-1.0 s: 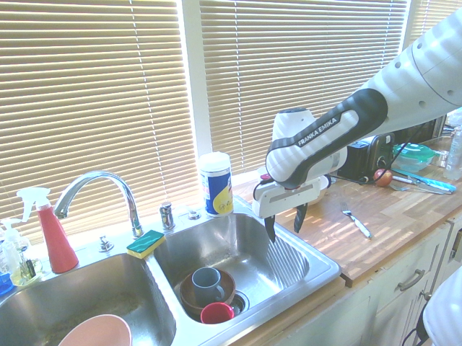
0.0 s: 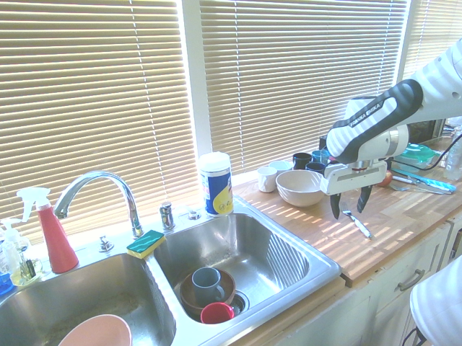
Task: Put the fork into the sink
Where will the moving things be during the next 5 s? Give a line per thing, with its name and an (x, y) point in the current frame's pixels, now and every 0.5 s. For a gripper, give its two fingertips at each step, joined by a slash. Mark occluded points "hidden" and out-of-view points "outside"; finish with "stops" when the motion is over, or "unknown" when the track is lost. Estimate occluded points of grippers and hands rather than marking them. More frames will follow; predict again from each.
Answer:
silver fork: (356, 221) (356, 221) (356, 221) (356, 221) (354, 221) (348, 214) (328, 188) (263, 220) (227, 254) (229, 282) (232, 284)
robot gripper: (336, 218)/(359, 213) (350, 229)/(373, 223) (352, 231)/(374, 226) (356, 231)/(371, 227) (358, 230)/(365, 229) (354, 222)/(359, 221) (335, 197)/(340, 195) (268, 229)/(274, 227) (232, 263)/(238, 260) (233, 291)/(239, 289) (235, 293)/(240, 290)

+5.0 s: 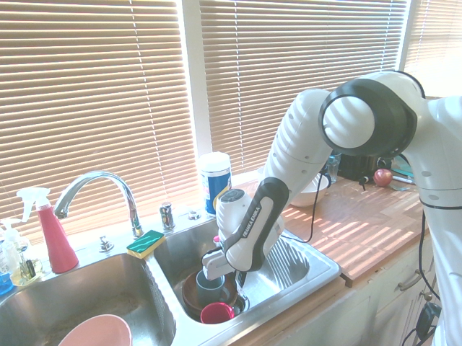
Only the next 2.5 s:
silver fork: (232, 284) (238, 285) (244, 285) (248, 287) (249, 290) (249, 291)
robot gripper: (235, 293)/(240, 290) (242, 294)/(247, 291) (248, 295)/(253, 293) (253, 297)/(258, 295) (254, 300)/(260, 298) (255, 301)/(260, 299)

